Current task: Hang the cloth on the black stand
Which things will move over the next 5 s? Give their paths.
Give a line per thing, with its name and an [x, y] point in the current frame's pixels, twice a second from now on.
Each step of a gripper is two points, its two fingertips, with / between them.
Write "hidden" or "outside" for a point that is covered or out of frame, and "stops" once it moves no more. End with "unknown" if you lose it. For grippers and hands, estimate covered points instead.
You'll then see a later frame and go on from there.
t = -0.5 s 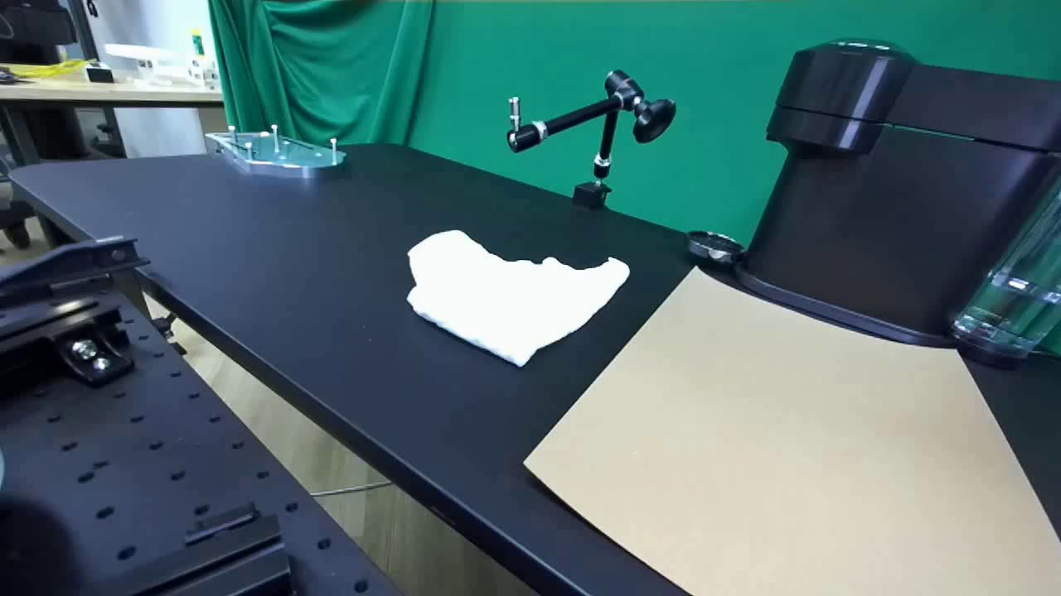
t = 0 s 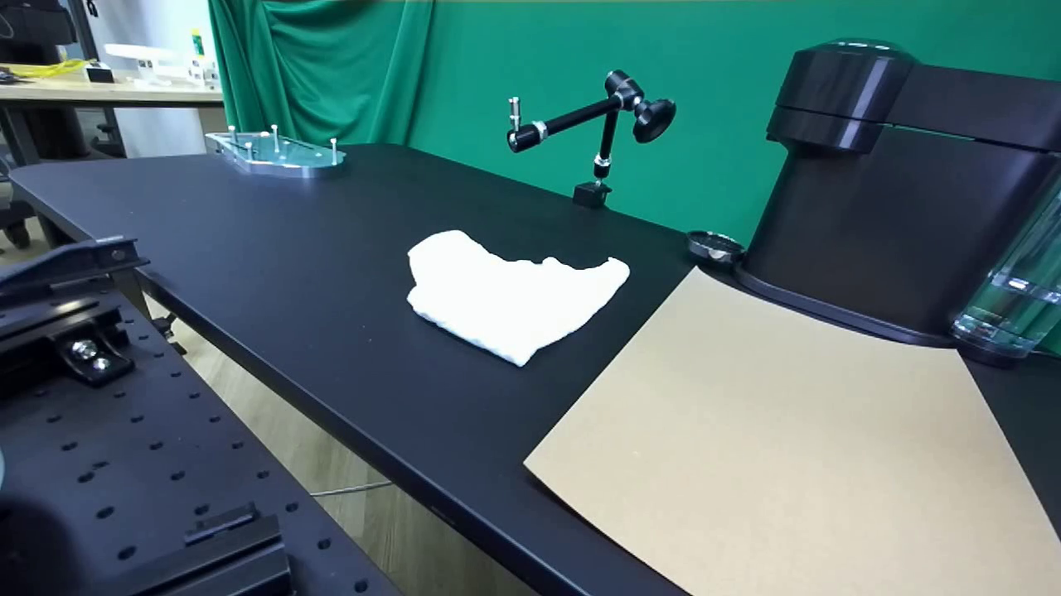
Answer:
white cloth: [511, 298] [511, 298] [511, 298] [511, 298] [511, 299] [514, 300] [516, 291] [528, 225] [548, 125] [547, 87] [532, 89]
black robot gripper: outside outside [434, 38]/[527, 45] [422, 158]/[500, 179] [402, 234]/[465, 262] [434, 262]/[472, 282] [468, 249]/[480, 258] [504, 160]/[511, 166] [555, 35]/[562, 39] outside [521, 13]/[527, 17]

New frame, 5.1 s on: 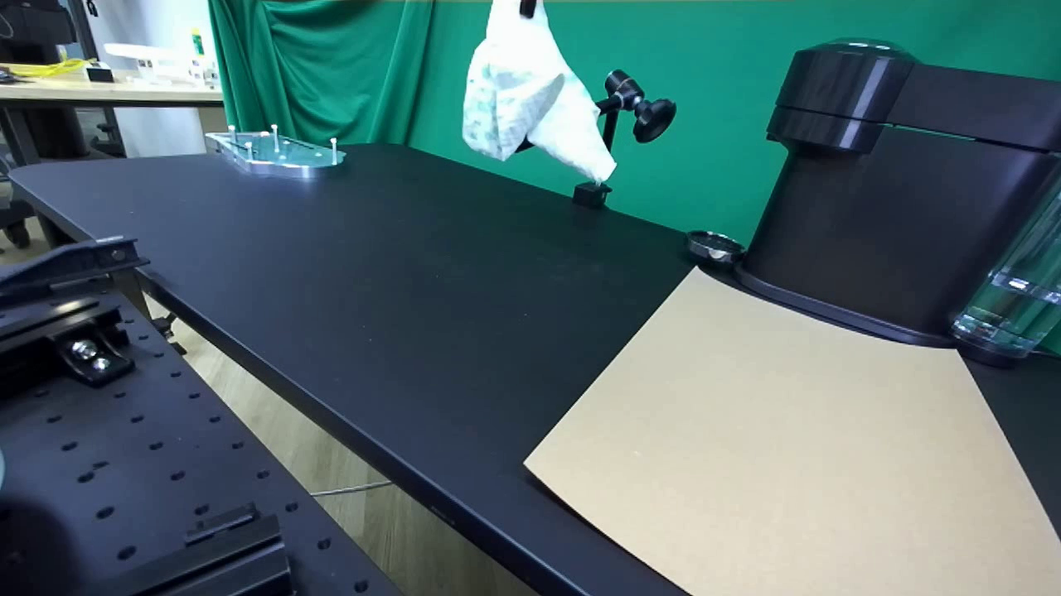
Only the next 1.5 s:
white cloth: [527, 91] [526, 114] [525, 137] [524, 159]
black robot gripper: [521, 13]/[527, 17] [514, 9]/[539, 11] [507, 4]/[551, 6] [501, 0]/[562, 2]

